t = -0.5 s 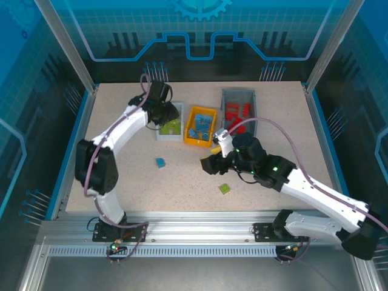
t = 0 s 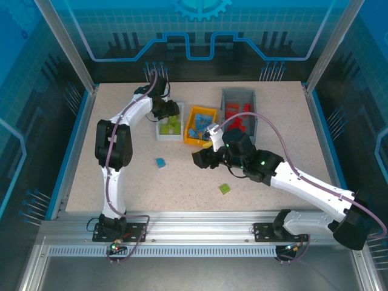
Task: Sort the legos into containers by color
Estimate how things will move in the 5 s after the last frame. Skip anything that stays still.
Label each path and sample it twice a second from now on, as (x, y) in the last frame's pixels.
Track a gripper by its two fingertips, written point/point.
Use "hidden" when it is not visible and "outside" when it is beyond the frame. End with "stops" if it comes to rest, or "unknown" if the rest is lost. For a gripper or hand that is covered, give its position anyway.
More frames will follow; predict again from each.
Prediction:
blue lego brick: (160, 162) hidden hidden hidden hidden hidden hidden hidden hidden (199, 130) (199, 130)
robot's left gripper: (168, 116)/(176, 114) (159, 112)/(169, 108) (129, 131)/(139, 126) (120, 140)/(130, 134) (120, 141)/(130, 135) (146, 129)/(154, 125) (182, 129)/(191, 127) (183, 138)/(193, 137) (194, 153)/(204, 155) (219, 186)/(227, 197) (220, 183)/(228, 195)
robot's right gripper: (193, 153)/(204, 146) (179, 164)/(190, 155) (154, 169)/(167, 160) (157, 168)/(166, 162) (158, 164)/(163, 161) (189, 135)/(195, 134) (204, 121)/(209, 120) (196, 122)/(207, 120) (217, 120)/(229, 119) (253, 165)/(268, 162) (256, 176)/(270, 174)

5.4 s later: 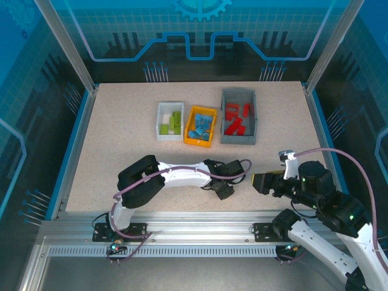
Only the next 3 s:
robot's left gripper: (222, 186)/(226, 192) (197, 147)/(203, 150) (169, 114)/(175, 115) (164, 110)/(171, 110) (160, 107)/(172, 106) (116, 136)/(135, 125) (112, 147)/(132, 139)
robot's right gripper: (253, 175)/(267, 173) (232, 171)/(244, 168) (190, 147)/(204, 141) (182, 135)/(196, 131) (189, 133)/(205, 130) (270, 129)/(294, 138) (262, 145)/(284, 147)

